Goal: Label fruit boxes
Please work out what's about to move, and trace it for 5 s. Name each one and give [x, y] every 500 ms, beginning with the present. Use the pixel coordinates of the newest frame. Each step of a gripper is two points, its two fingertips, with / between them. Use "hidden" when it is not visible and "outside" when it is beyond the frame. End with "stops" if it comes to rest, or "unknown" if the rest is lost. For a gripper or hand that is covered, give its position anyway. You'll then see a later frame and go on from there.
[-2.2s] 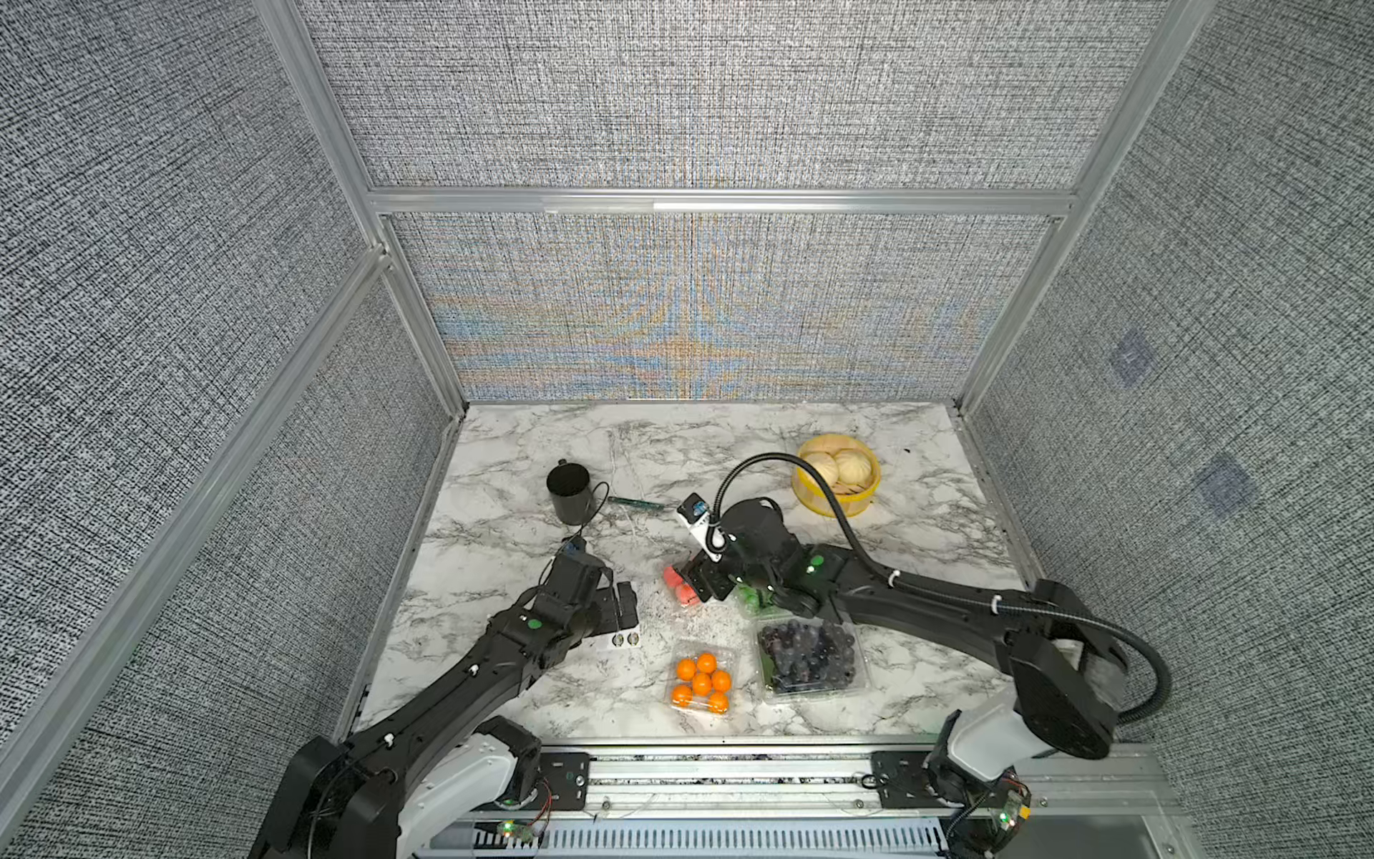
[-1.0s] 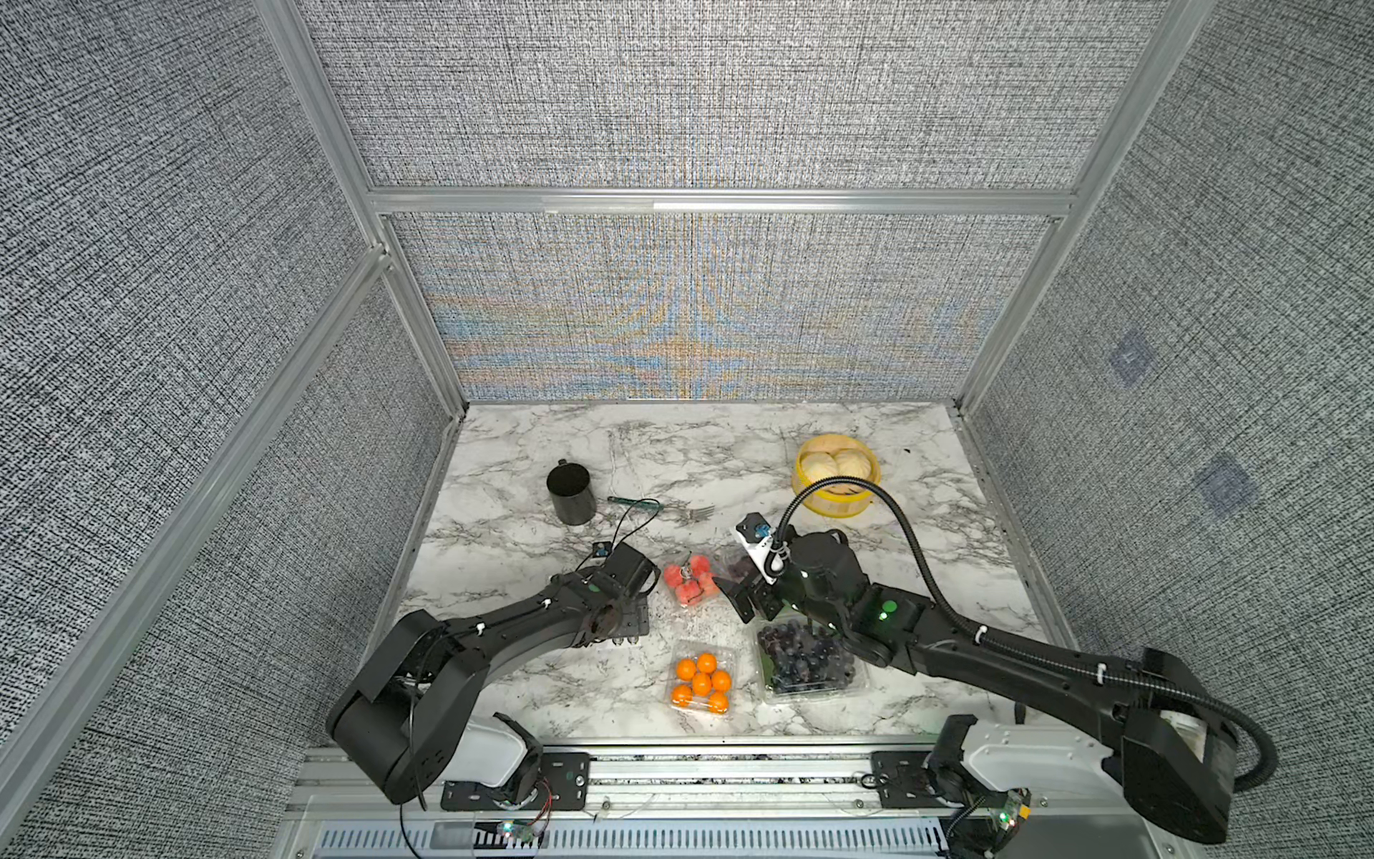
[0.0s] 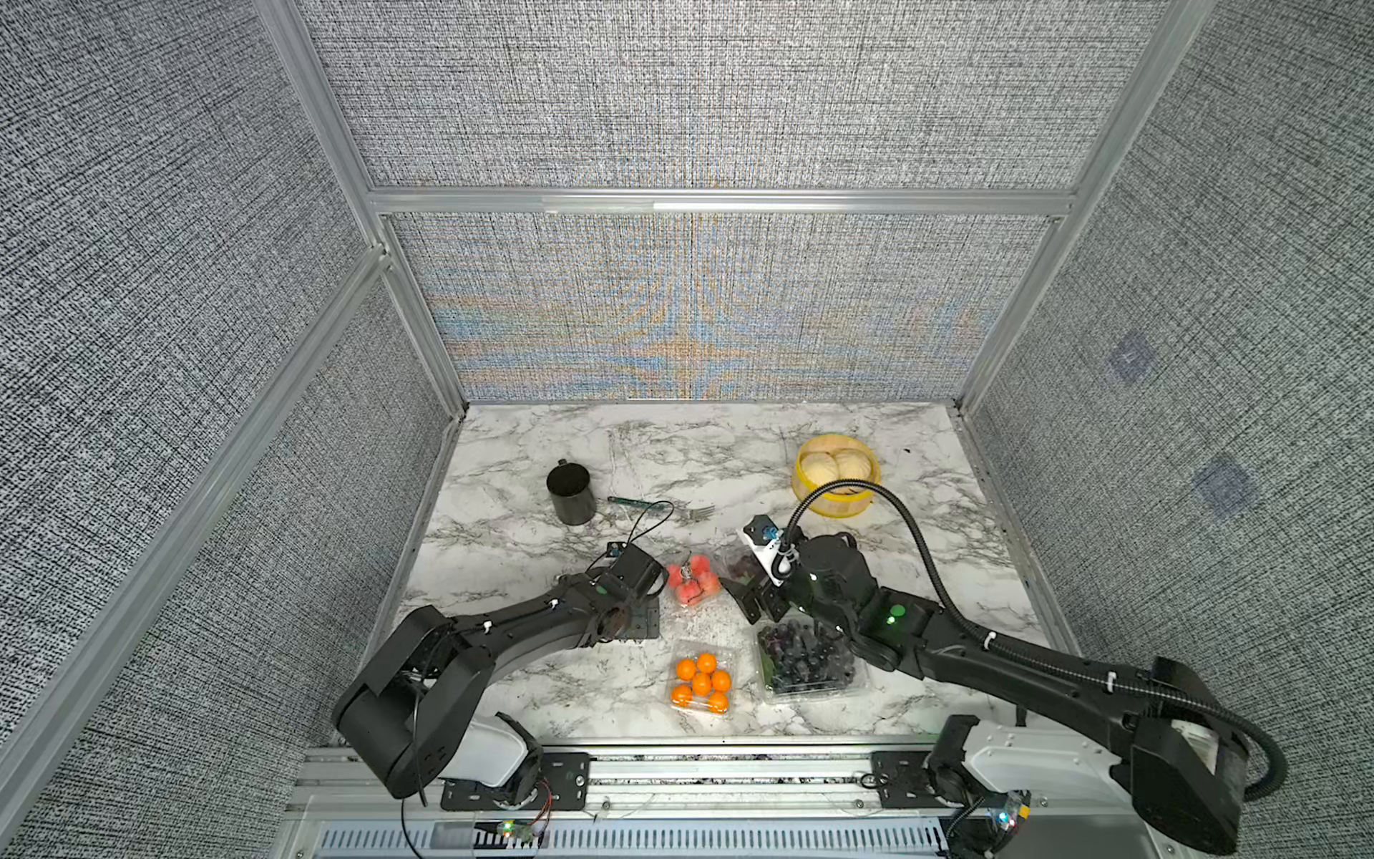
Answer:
white sticker sheet: [618, 621] [616, 619] [620, 622] [632, 595] [657, 557] [669, 536] [688, 543] [718, 557] [739, 565] stops
robot's left gripper: [596, 622]/[648, 621] [607, 609]/[639, 606] [622, 616]/[637, 615] [632, 578]/[646, 577] [661, 528]/[675, 529] [661, 526]/[675, 528] [646, 504]/[688, 510] [723, 515]/[738, 549] [734, 536]/[737, 557] [730, 553]/[730, 555] [731, 552]/[731, 554]
robot's right gripper: [721, 579]/[760, 537] [726, 578]/[764, 535] [719, 584]/[756, 543] [708, 590]/[740, 560] [658, 589]/[672, 574] [656, 569]/[660, 566] [690, 551]/[690, 551] [732, 584]/[732, 584] [739, 600]/[739, 600] [737, 597]/[737, 597] [743, 591]/[741, 554]

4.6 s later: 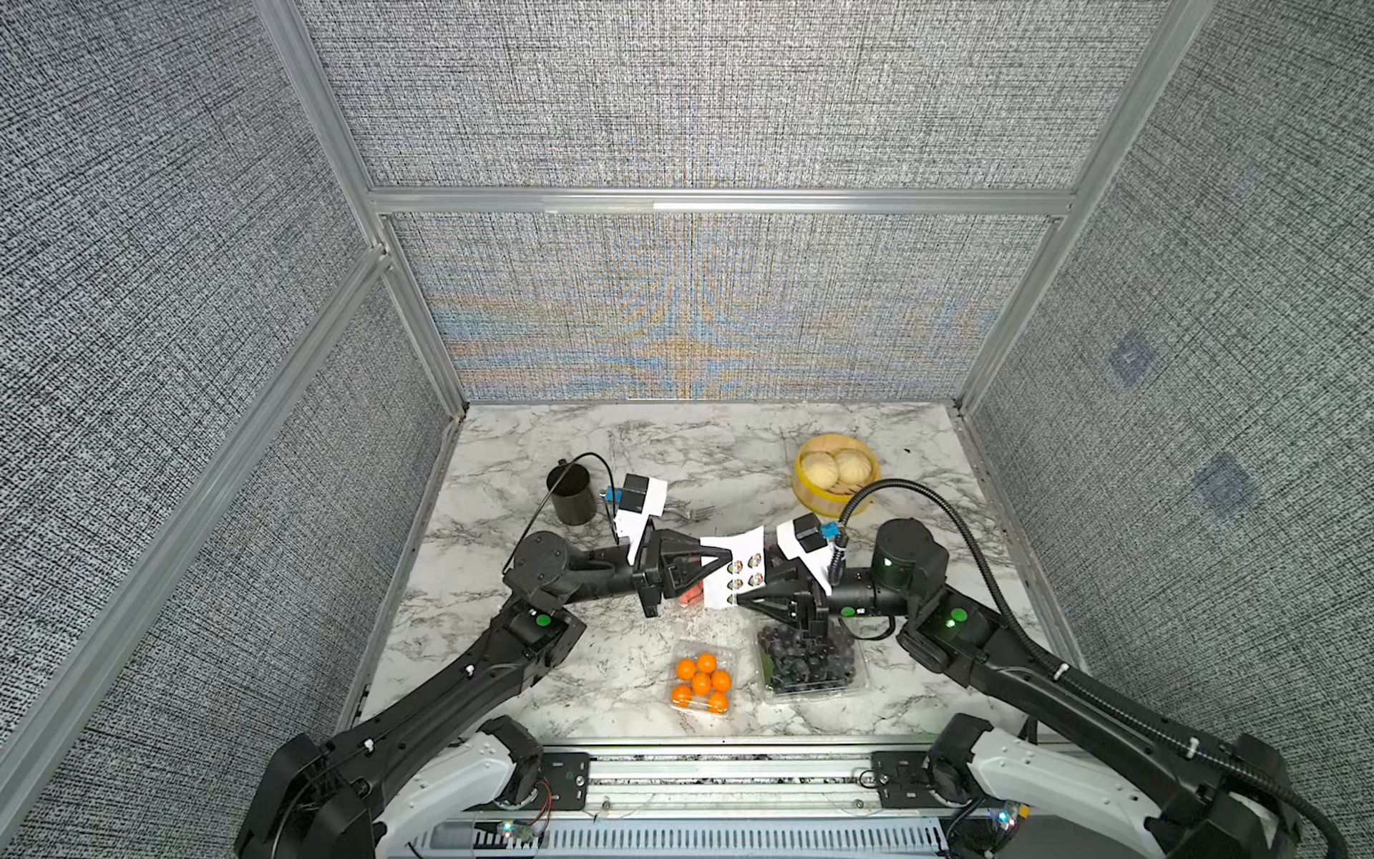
robot's left gripper: [730, 553]/[730, 554] [731, 553]/[731, 554] [728, 557]/[728, 559] [716, 574]/[716, 596] [723, 578]/[723, 580] [728, 576]/[728, 578] [726, 580]/[726, 586] [722, 580]/[722, 582] [728, 576]/[728, 578] stops
robot's right gripper: [737, 600]/[737, 592] [740, 585]/[737, 554] [735, 568]/[735, 567] [744, 571]/[744, 571] [743, 574]/[743, 574] [738, 572]/[737, 571] [740, 572]/[740, 571] [741, 572]/[741, 572] [734, 572]/[734, 572] stops

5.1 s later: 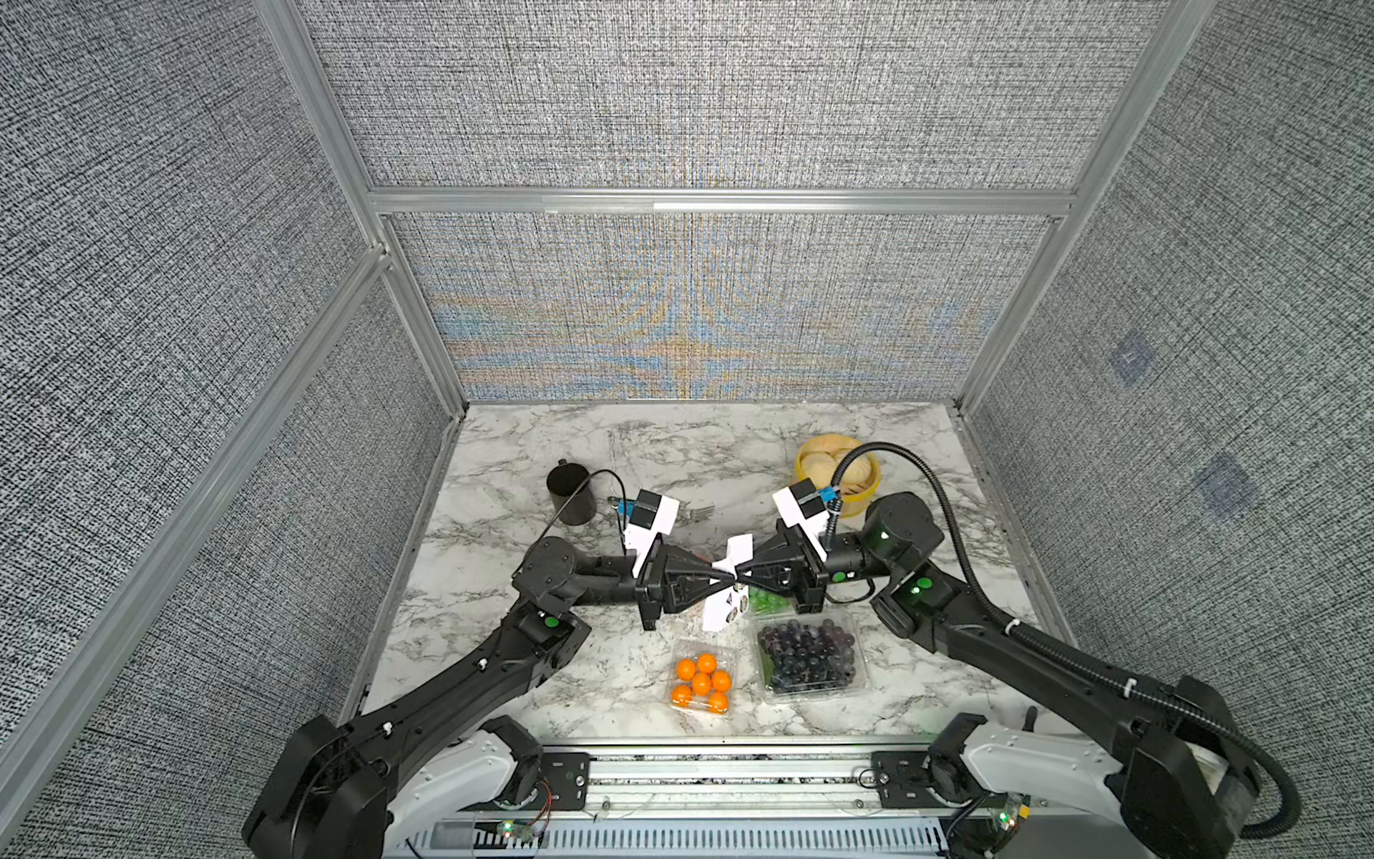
white sticker sheet: [728, 582] [726, 584] [726, 584] [726, 580] [726, 578] [728, 582] [728, 584] [724, 576] [704, 548] stops
small round fruit sticker: [745, 571] [745, 575] [745, 577] [745, 573] [745, 572] [745, 576] [747, 577] [745, 563] [719, 535] stops
robot's left gripper: [734, 577]/[733, 578] [722, 575]/[722, 576] [718, 577]/[719, 579] [720, 570]/[723, 583] [726, 565]/[729, 577] [718, 557]/[724, 593] [715, 563]/[717, 571] [713, 565]/[713, 566] [698, 540]/[699, 540] stops
robot's right gripper: [725, 573]/[725, 572] [735, 580]/[735, 579] [733, 577]/[733, 577] [732, 574]/[732, 573] [730, 574]/[730, 574] [734, 575]/[734, 575] [734, 579]/[734, 578] [739, 576]/[738, 553] [711, 567]/[725, 542] [703, 546]/[710, 537] [714, 539]/[714, 539]

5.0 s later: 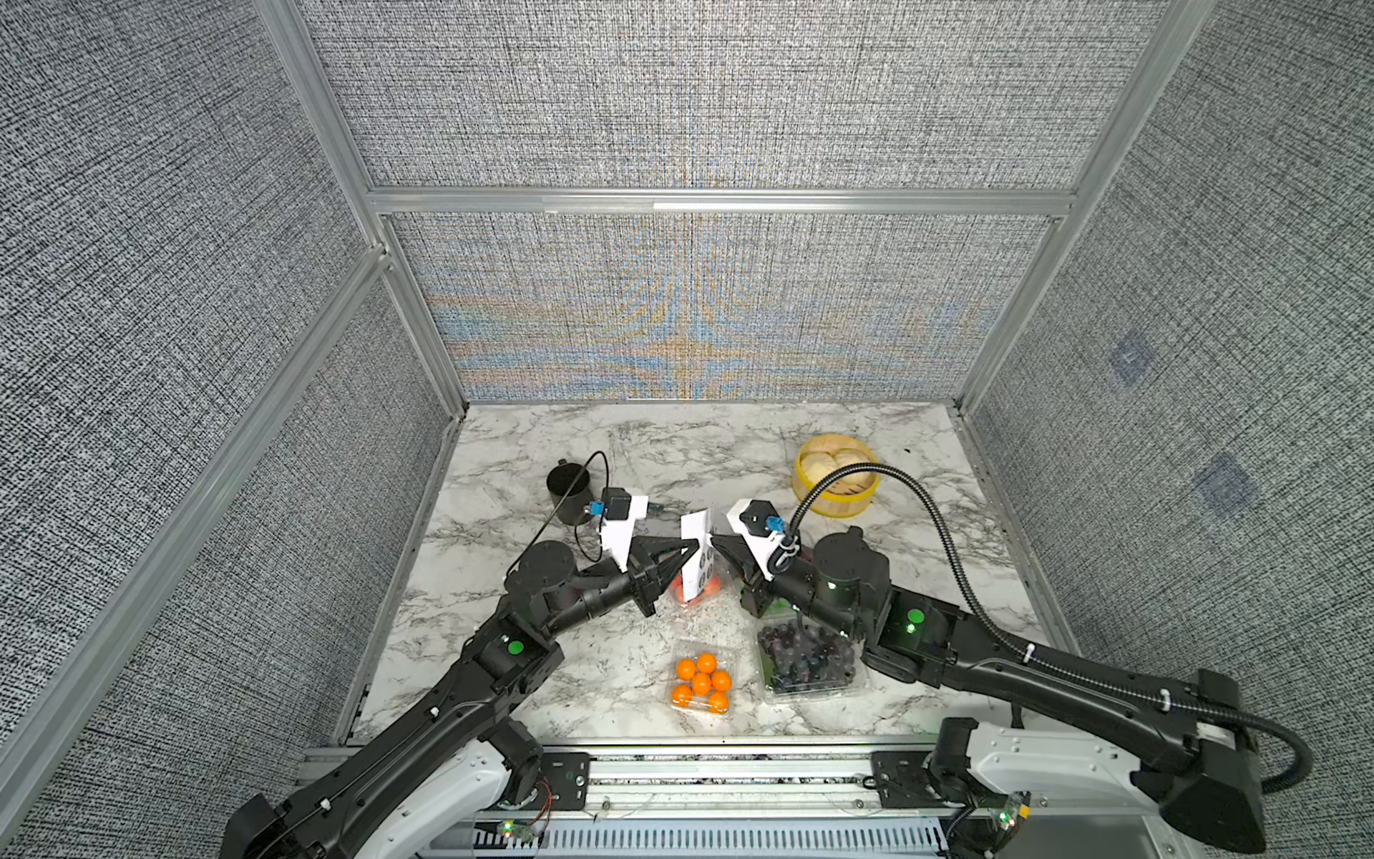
white sticker sheet: [696, 554] [687, 545] [663, 604] [637, 634] stops
robot's left gripper: [696, 542]/[697, 543] [684, 536]/[684, 537] [662, 599]/[663, 599] [633, 625]/[634, 625] [632, 629]/[633, 629] [633, 628]/[634, 628] [617, 624]/[619, 624] [603, 629]/[609, 629] [591, 628]/[617, 624] stops
robot's right gripper: [713, 539]/[713, 539] [727, 543]/[727, 543] [784, 596]/[784, 596] [710, 654]/[711, 654] [709, 678]/[709, 678] [704, 684]/[705, 683] [694, 685]/[705, 671] [706, 671]/[707, 670] [705, 678]/[709, 672] [703, 683]/[714, 667] [701, 684]/[717, 661]

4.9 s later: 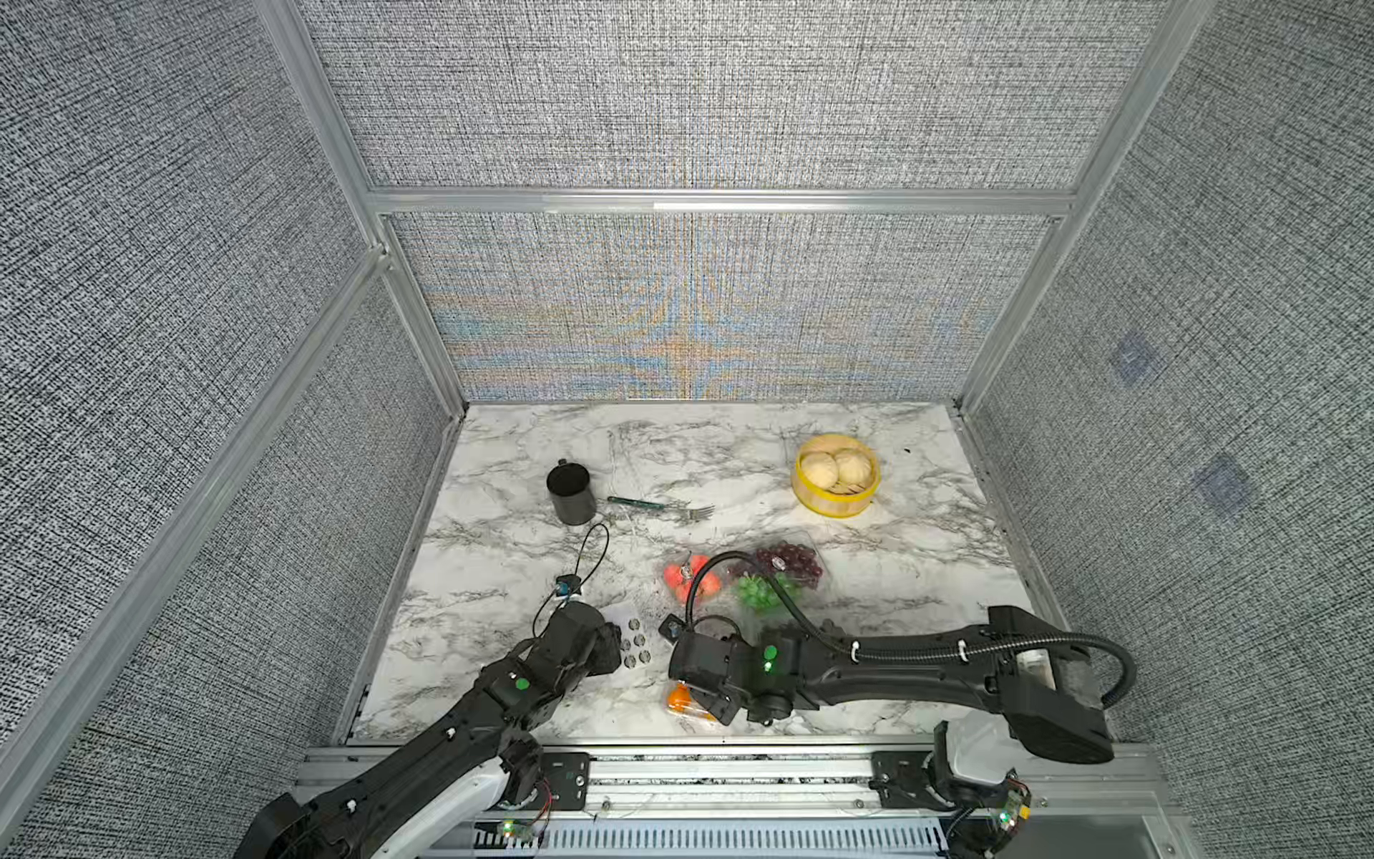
white sticker sheet: [627, 636] [627, 636] [625, 636] [625, 636] [625, 636] [625, 633] [641, 611] [670, 576] [681, 572] [701, 577] [741, 586]
robot's left gripper: [589, 636]/[619, 632] [590, 639]/[620, 634] [587, 638]/[636, 629] [588, 633]/[639, 626] [605, 624]/[634, 618] [616, 623]/[628, 622] [639, 586]/[648, 587] [669, 555]/[677, 559] [674, 554]/[682, 558] [666, 547]/[697, 566] [734, 551]/[743, 606]
robot's right gripper: [701, 686]/[718, 662] [699, 694]/[714, 671] [677, 684]/[714, 631] [709, 643]/[751, 598] [716, 634]/[760, 593] [722, 632]/[765, 594] [708, 622]/[740, 589] [674, 605]/[688, 581] [679, 580]/[683, 573] [699, 574]/[699, 574] [750, 599]/[750, 598]

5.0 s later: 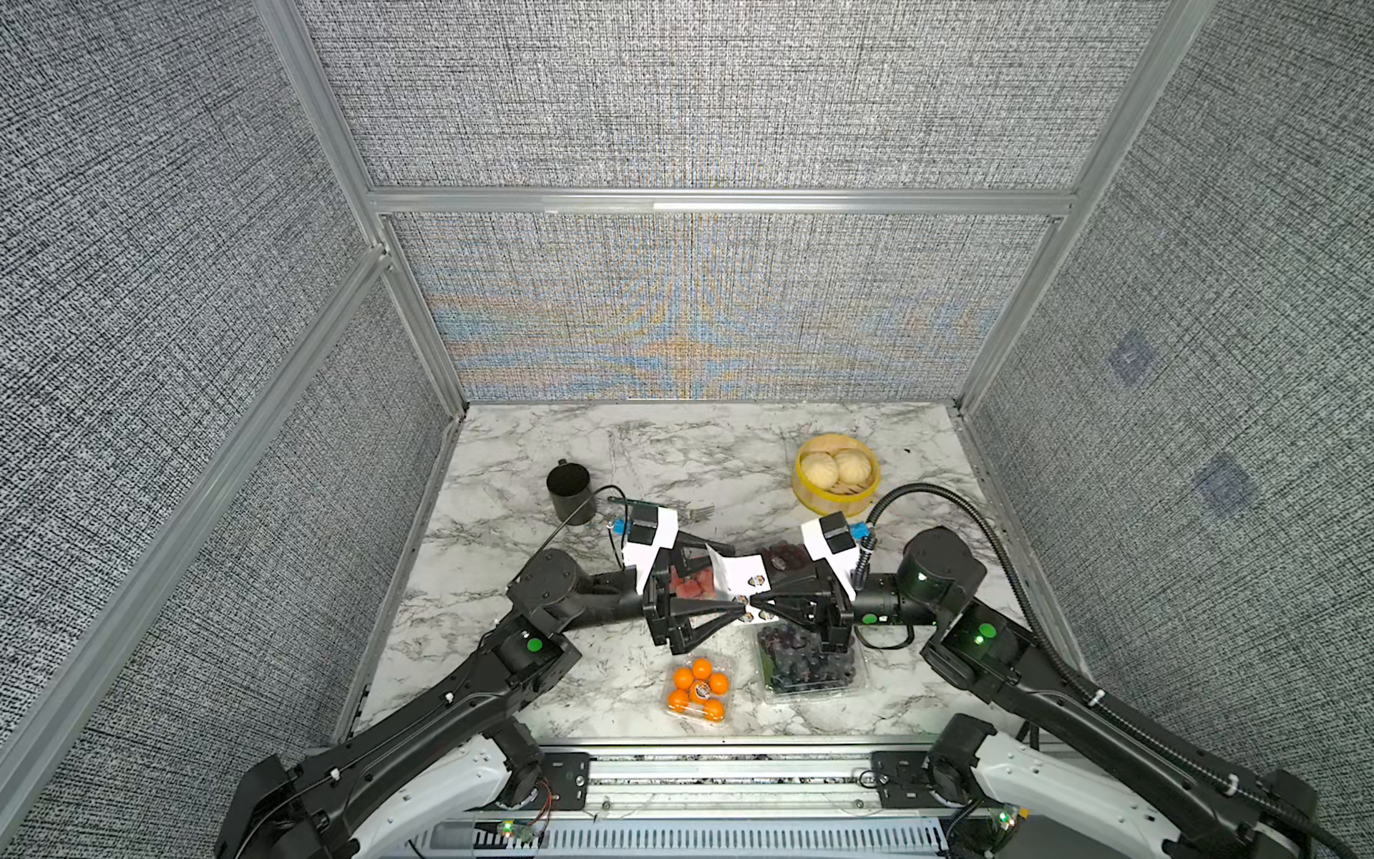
robot's left gripper: [733, 551]/[743, 606] [745, 580]/[745, 582] [740, 582]/[740, 584] [741, 584]/[741, 586] [739, 578]/[740, 595] [741, 597]/[741, 598] stops

